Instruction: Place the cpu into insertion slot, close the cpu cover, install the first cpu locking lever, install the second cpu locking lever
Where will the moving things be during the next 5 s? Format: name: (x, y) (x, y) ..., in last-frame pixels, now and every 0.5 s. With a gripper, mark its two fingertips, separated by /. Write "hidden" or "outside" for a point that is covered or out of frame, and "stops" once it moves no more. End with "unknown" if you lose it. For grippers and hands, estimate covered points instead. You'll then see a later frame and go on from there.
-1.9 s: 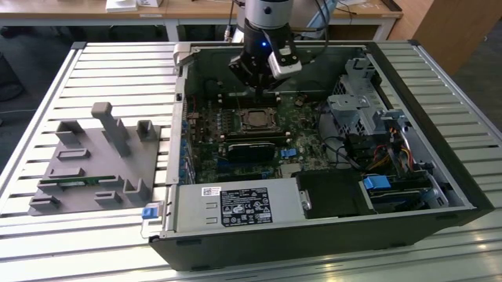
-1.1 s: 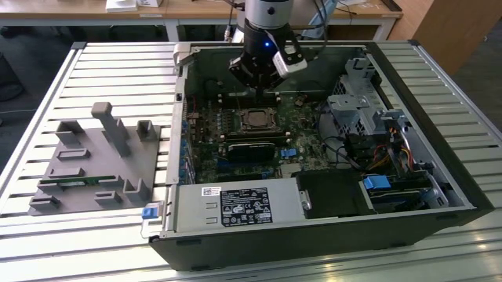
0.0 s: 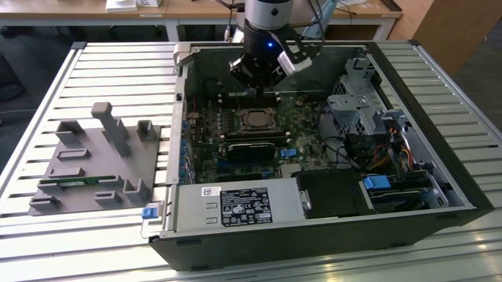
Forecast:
gripper: (257, 104)/(257, 104) (256, 103)/(256, 103) (255, 103)/(255, 103) (254, 103)/(254, 103) (248, 103)/(248, 103) (243, 104)/(243, 104) (239, 105)/(239, 105) (236, 105)/(236, 105) (234, 105)/(233, 105) stops

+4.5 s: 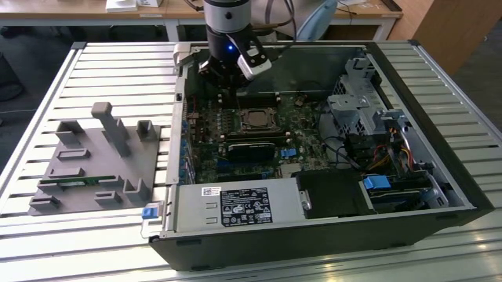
metal CPU locking lever: (238, 102) (238, 102) (238, 102) (238, 102) (238, 102) (239, 101) (240, 100) (244, 101) (249, 102) (253, 103) (253, 103)
gripper: (233, 104)/(232, 104) (232, 103)/(232, 103) (231, 102)/(231, 102) (230, 101)/(230, 101) (230, 100)/(230, 100) (231, 99)/(231, 99) (235, 99)/(234, 99) (239, 99)/(239, 99) (243, 99)/(242, 99) stops

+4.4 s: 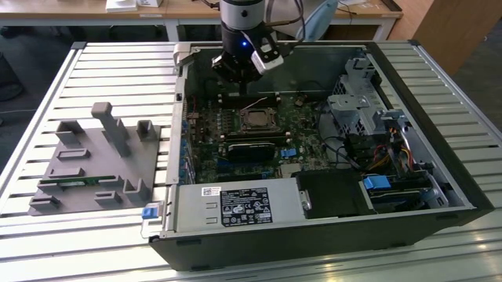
gripper: (242, 97)/(242, 97) (243, 97)/(243, 97) (244, 98)/(244, 98) (244, 98)/(244, 98) (245, 99)/(244, 99) (247, 100)/(247, 100) (248, 101)/(248, 101) stops

